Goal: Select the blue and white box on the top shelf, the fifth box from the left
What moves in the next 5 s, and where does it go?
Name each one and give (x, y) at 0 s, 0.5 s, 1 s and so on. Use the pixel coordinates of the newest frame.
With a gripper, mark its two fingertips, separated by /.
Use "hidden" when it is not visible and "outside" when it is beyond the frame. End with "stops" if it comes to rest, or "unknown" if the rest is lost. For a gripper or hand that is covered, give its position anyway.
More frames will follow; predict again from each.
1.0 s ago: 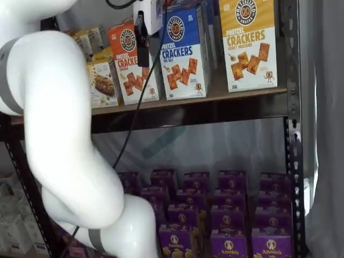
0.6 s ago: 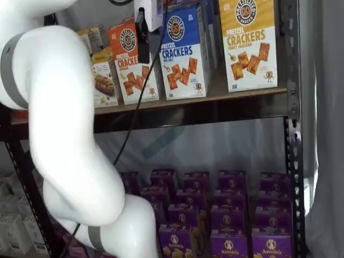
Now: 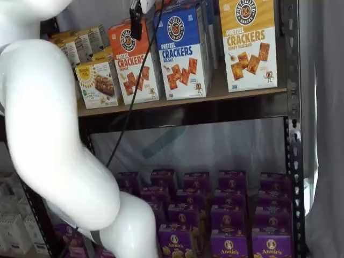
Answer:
blue and white pretzel crackers box: (182, 53) (182, 53) (182, 53) (182, 53) (182, 54) (181, 54) (181, 55) (181, 55) (180, 55) (178, 55) (174, 57)
robot gripper: (135, 39)/(140, 40) (147, 25)/(151, 25) (161, 27)/(165, 25) (167, 29)/(172, 25) (168, 33)/(172, 29) (168, 37)/(172, 33) (168, 40)/(172, 35) (168, 40)/(172, 35) (167, 39)/(171, 35) (165, 38)/(169, 34) (160, 39)/(164, 35)

